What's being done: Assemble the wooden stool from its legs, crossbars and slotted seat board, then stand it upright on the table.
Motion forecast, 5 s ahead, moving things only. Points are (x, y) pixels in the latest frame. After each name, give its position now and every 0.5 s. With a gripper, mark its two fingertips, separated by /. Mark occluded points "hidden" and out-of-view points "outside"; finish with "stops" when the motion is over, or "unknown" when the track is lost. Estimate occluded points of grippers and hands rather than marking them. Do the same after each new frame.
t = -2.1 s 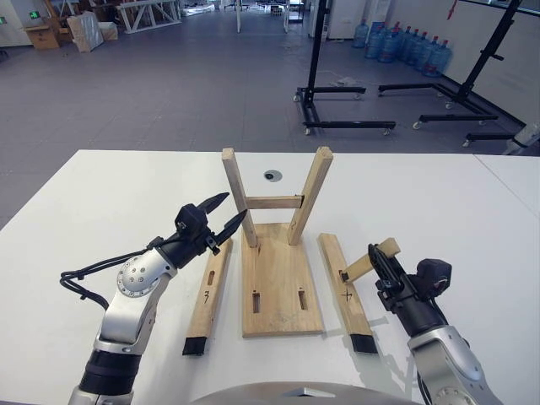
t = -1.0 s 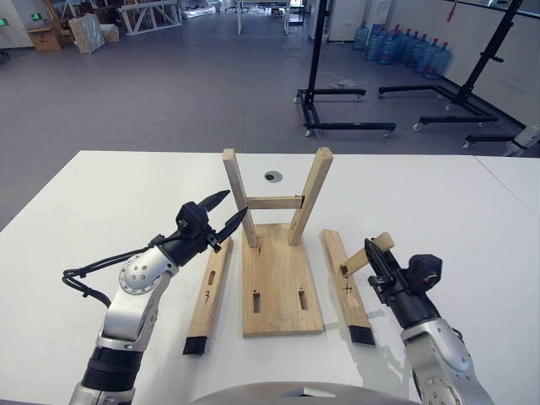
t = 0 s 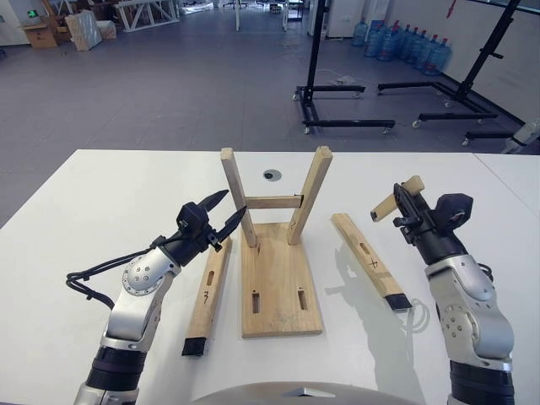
wooden leg marked 4: (370, 261) (370, 261) (370, 261) (370, 260) (370, 260) (369, 261) (367, 262) (372, 257) (373, 256) (376, 261) (380, 267)
short wooden crossbar: (397, 198) (389, 213) (381, 229) (382, 229) (381, 230) (376, 231) (371, 232) (380, 229) (384, 228) (386, 234) (388, 241)
right gripper: (395, 184)/(404, 183) (386, 199)/(395, 198) (376, 214)/(386, 213) (378, 215)/(388, 214) (377, 216)/(386, 215) (370, 218)/(379, 215) (363, 220)/(373, 216) (373, 217)/(381, 213) (372, 228)/(392, 225) (365, 228)/(388, 223) (357, 223)/(381, 217)

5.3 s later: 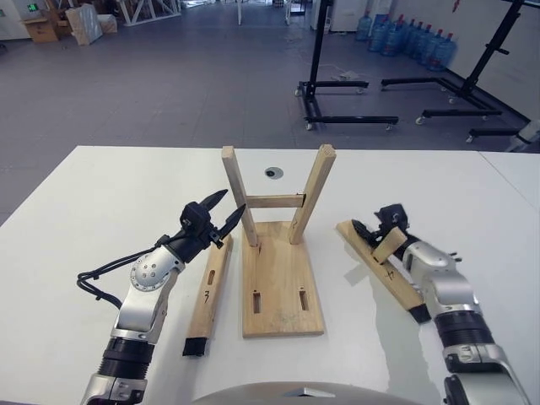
wooden leg marked 4: (382, 270) (378, 275) (375, 274) (367, 274) (387, 187) (339, 176) (264, 214) (257, 235) (251, 232) (242, 238) (231, 252)
short wooden crossbar: (389, 246) (386, 249) (390, 246) (378, 246) (427, 177) (396, 167) (327, 196) (312, 213) (301, 204) (291, 218) (283, 249)
left gripper: (229, 189)/(246, 203) (228, 190)/(246, 204) (219, 203)/(239, 216) (222, 198)/(241, 212) (226, 187)/(241, 201) (238, 192)/(255, 207) (255, 202)/(273, 220) (266, 197)/(270, 213) (257, 195)/(262, 209) (252, 205)/(256, 221) (249, 224)/(251, 245)
right gripper: (352, 220)/(376, 213) (409, 170)/(442, 168) (363, 270)/(395, 263) (353, 282)/(380, 274) (373, 201)/(400, 198) (337, 199)/(358, 189) (276, 245)/(290, 222) (273, 264)/(285, 240) (283, 263)/(289, 240) (304, 254)/(310, 233) (333, 241)/(340, 222)

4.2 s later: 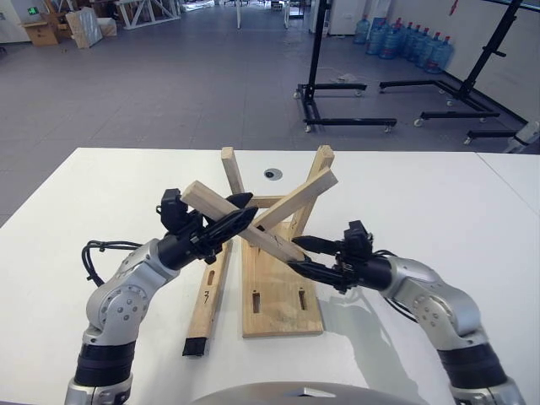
wooden stool seat with two legs and crossbar: (278, 249) (278, 249) (278, 249) (272, 241) (269, 236) stops
wooden leg marked 4: (248, 230) (238, 244) (227, 257) (228, 259) (225, 260) (219, 261) stops
wooden leg marked 3: (208, 294) (208, 294) (208, 294) (208, 294) (208, 294) (208, 294) (208, 294) (202, 292) (188, 282) (175, 265) (166, 254)
short wooden crossbar: (296, 200) (288, 230) (280, 261) (279, 265) (276, 268) stops
left gripper: (253, 194)/(258, 208) (251, 213)/(254, 231) (248, 231)/(250, 254) (252, 239)/(253, 265) (248, 242)/(251, 274) (227, 248)/(237, 286) (209, 264)/(228, 296) (203, 269)/(224, 291) (187, 265)/(207, 280) (178, 248)/(192, 257) (163, 229)/(179, 232)
right gripper: (287, 262)/(291, 240) (316, 249)/(322, 229) (344, 235)/(353, 218) (342, 228)/(352, 211) (341, 219)/(351, 205) (342, 219)/(354, 206) (344, 230)/(358, 218) (341, 238)/(355, 225) (335, 243)/(350, 229) (330, 242)/(344, 227) (327, 242)/(341, 227)

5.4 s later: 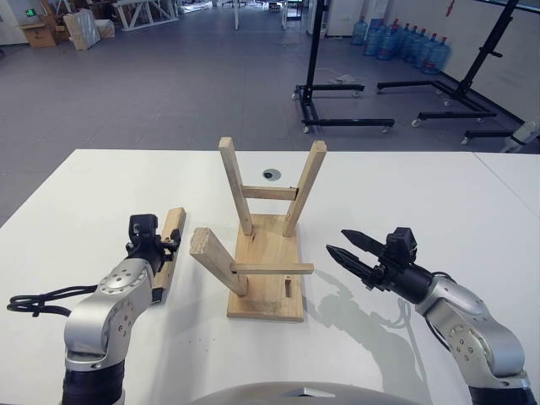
wooden stool seat with two legs and crossbar: (269, 236) (269, 236) (269, 236) (269, 236) (269, 236) (269, 236) (269, 236) (269, 236) (269, 236) (267, 233) (261, 229)
wooden leg marked 4: (219, 261) (219, 261) (219, 261) (219, 261) (219, 261) (219, 261) (219, 261) (219, 261) (219, 261) (216, 257) (210, 251)
wooden leg marked 3: (165, 255) (165, 255) (165, 255) (165, 246) (206, 220) (248, 194) (289, 168) (330, 204) (350, 247) (332, 248) (326, 251)
short wooden crossbar: (273, 268) (273, 268) (273, 268) (273, 268) (273, 268) (273, 268) (273, 268) (273, 268) (273, 268) (270, 265) (262, 259)
left gripper: (150, 230)/(176, 229) (154, 257)/(181, 256) (154, 261)/(175, 262) (155, 252)/(175, 253) (187, 231)/(202, 239) (218, 209)/(229, 224) (250, 187)/(256, 210) (227, 174)/(232, 193) (207, 164)/(213, 179) (212, 168)/(217, 183) (211, 171)/(216, 186)
right gripper: (326, 246)/(341, 230) (321, 251)/(337, 235) (321, 251)/(336, 235) (318, 247)/(334, 233) (311, 209)/(320, 197) (303, 171)/(305, 160) (295, 132)/(290, 124) (332, 176)/(328, 165) (346, 224)/(342, 210) (320, 241)/(318, 219) (311, 254)/(310, 228)

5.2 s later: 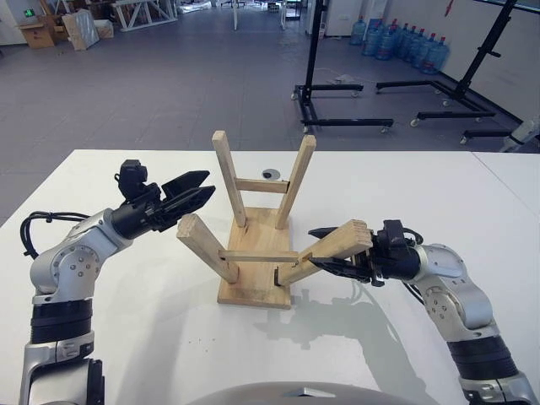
wooden stool seat with two legs and crossbar: (259, 227) (256, 227) (255, 228) (252, 228) (250, 229) (247, 229) (245, 227) (250, 224) (266, 220) stops
wooden leg marked 4: (208, 248) (207, 250) (207, 251) (201, 251) (196, 251) (193, 249) (195, 245) (207, 243) (235, 245) (243, 240) (250, 238)
wooden leg marked 3: (323, 252) (316, 251) (310, 248) (304, 251) (299, 253) (295, 253) (293, 249) (302, 240) (327, 223) (331, 217) (332, 213)
short wooden crossbar: (259, 256) (259, 256) (258, 256) (253, 257) (248, 258) (246, 257) (247, 253) (257, 247) (280, 238) (286, 234) (290, 230)
left gripper: (210, 172)/(216, 187) (215, 169)/(222, 185) (216, 168)/(224, 186) (214, 185)/(219, 207) (212, 203)/(215, 228) (214, 213)/(216, 241) (222, 212)/(226, 239) (237, 214)/(242, 241) (262, 220)/(270, 247) (272, 205)/(284, 232) (279, 199)/(294, 226)
right gripper: (308, 259)/(307, 232) (298, 257)/(297, 231) (291, 253)/(290, 229) (285, 257)/(285, 232) (279, 260)/(280, 234) (275, 261)/(276, 235) (274, 256)/(274, 231) (279, 240)/(284, 213) (292, 207)/(310, 172) (307, 178)/(338, 149) (309, 175)/(340, 146)

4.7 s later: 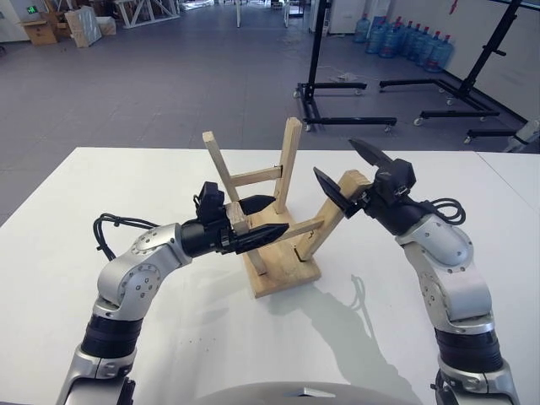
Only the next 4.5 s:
wooden stool seat with two legs and crossbar: (268, 219) (266, 218) (264, 216) (261, 215) (261, 213) (260, 212) (260, 211) (263, 208) (266, 206) (269, 203)
wooden leg marked 4: (246, 239) (253, 238) (259, 236) (264, 235) (265, 233) (264, 232) (261, 229) (261, 225) (259, 221) (253, 218)
wooden leg marked 3: (332, 215) (332, 211) (332, 207) (333, 204) stops
short wooden crossbar: (289, 232) (291, 229) (293, 225) (295, 222) (295, 221) (294, 221) (292, 221) (293, 219) stops
left gripper: (276, 198)/(289, 225) (282, 200)/(296, 227) (287, 202)/(303, 228) (292, 203)/(309, 229) (291, 203)/(307, 228) (289, 203)/(305, 228) (286, 201)/(302, 226) (285, 198)/(301, 223) (281, 195)/(298, 218) (273, 189)/(289, 211)
right gripper: (313, 167)/(348, 139) (306, 181)/(335, 151) (299, 194)/(321, 163) (297, 200)/(315, 170) (316, 175)/(336, 160) (324, 160)/(347, 155) (300, 175)/(330, 163) (301, 175)/(331, 164) (306, 170)/(336, 161) (315, 159)/(344, 152)

